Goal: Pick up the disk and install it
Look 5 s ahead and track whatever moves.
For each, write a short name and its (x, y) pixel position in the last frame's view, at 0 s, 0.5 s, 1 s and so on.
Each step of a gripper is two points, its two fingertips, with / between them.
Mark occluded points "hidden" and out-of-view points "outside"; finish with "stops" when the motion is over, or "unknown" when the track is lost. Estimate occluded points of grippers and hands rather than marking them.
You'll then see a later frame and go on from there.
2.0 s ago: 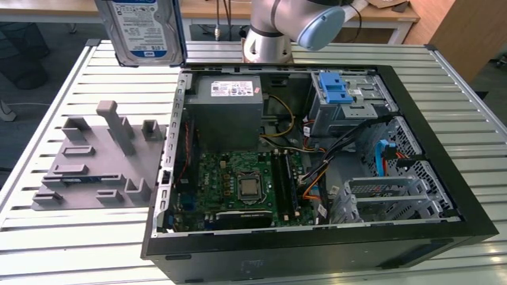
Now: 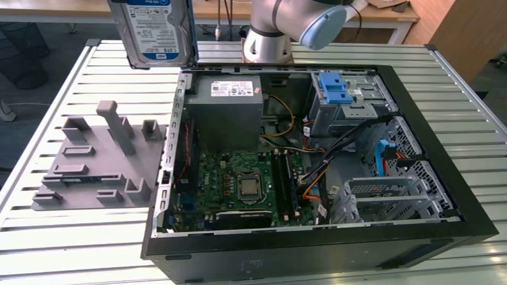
hard disk in blue caddy: (153, 24) (155, 24) (158, 26) (160, 29) (162, 32) (170, 33) (175, 33) (182, 33) (191, 34) (199, 34) (202, 39)
gripper: outside/(122, 3) outside/(123, 3) outside/(131, 3) outside/(130, 8) (133, 2)/(129, 12) (144, 3)/(140, 13) (152, 3)/(149, 13) (152, 3)/(149, 13) (159, 3)/(156, 13) (175, 4)/(173, 14) (176, 8)/(174, 19)

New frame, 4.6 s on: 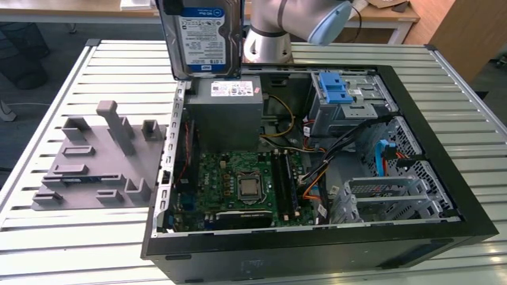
hard disk in blue caddy: (201, 34) (202, 40) (210, 44) (223, 47) (238, 47) (249, 48) (253, 48) stops
gripper: (176, 4)/(175, 14) (176, 10)/(174, 21) (176, 16)/(174, 27) (193, 18)/(191, 29) (211, 18)/(211, 30) (225, 19)/(225, 30) stops

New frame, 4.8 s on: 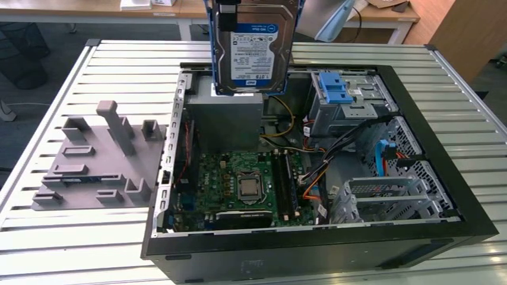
hard disk in blue caddy: (253, 48) (254, 51) (257, 54) (264, 57) (271, 60) (276, 64) (279, 71) (282, 80) (288, 88) (302, 91) (316, 95)
gripper: (227, 19)/(227, 30) (227, 20)/(228, 31) (227, 26)/(228, 38) (227, 33)/(228, 45) (238, 34)/(239, 47) (248, 35)/(250, 48) (249, 41)/(251, 55) (250, 51)/(252, 66) (253, 60)/(255, 76) (267, 63)/(270, 79) (285, 64)/(289, 80)

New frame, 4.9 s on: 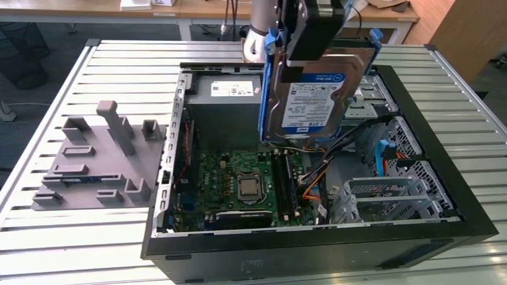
hard disk in blue caddy: (314, 93) (320, 100) (325, 106) (331, 112) (336, 119) (345, 121) (347, 124) (349, 127) (353, 131) (359, 133) (366, 137)
gripper: (282, 64)/(285, 80) (289, 67)/(293, 83) (292, 77)/(296, 94) (294, 88)/(299, 107) (301, 92)/(306, 111) (311, 94)/(317, 112) (313, 98)/(319, 117) (314, 100)/(320, 119) (317, 104)/(322, 123) (324, 106)/(329, 126) (335, 110)/(342, 130)

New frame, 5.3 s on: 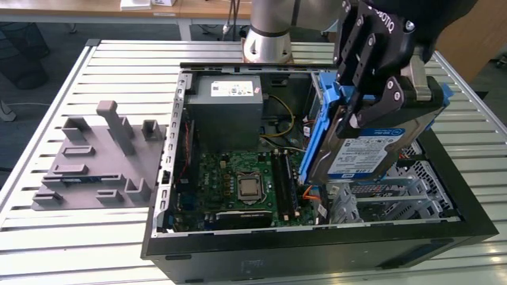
hard disk in blue caddy: (370, 139) (379, 142) (388, 144) (398, 146) (403, 147) (407, 147) (412, 147) (417, 148) (420, 149) (424, 150) (425, 151)
gripper: (338, 113)/(344, 133) (344, 117)/(351, 137) (353, 119)/(361, 139) (365, 121)/(373, 140) (377, 121)/(386, 141) (380, 121)/(389, 141) (383, 122)/(392, 141) (391, 123)/(400, 142) (392, 123)/(401, 143) (395, 124)/(405, 143) (399, 125)/(409, 144)

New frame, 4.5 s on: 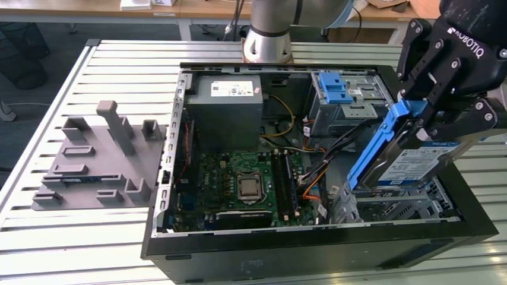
hard disk in blue caddy: (424, 150) (425, 151) (426, 152) (426, 153) (425, 154) (425, 155) (423, 157) (421, 158) (420, 159) stops
gripper: (395, 124)/(405, 143) (399, 125)/(409, 144) (400, 126)/(410, 145) (400, 128)/(410, 147) (400, 129)/(410, 148) (399, 130)/(409, 149) (398, 132)/(407, 151) (397, 134)/(406, 152) (396, 135)/(405, 154) stops

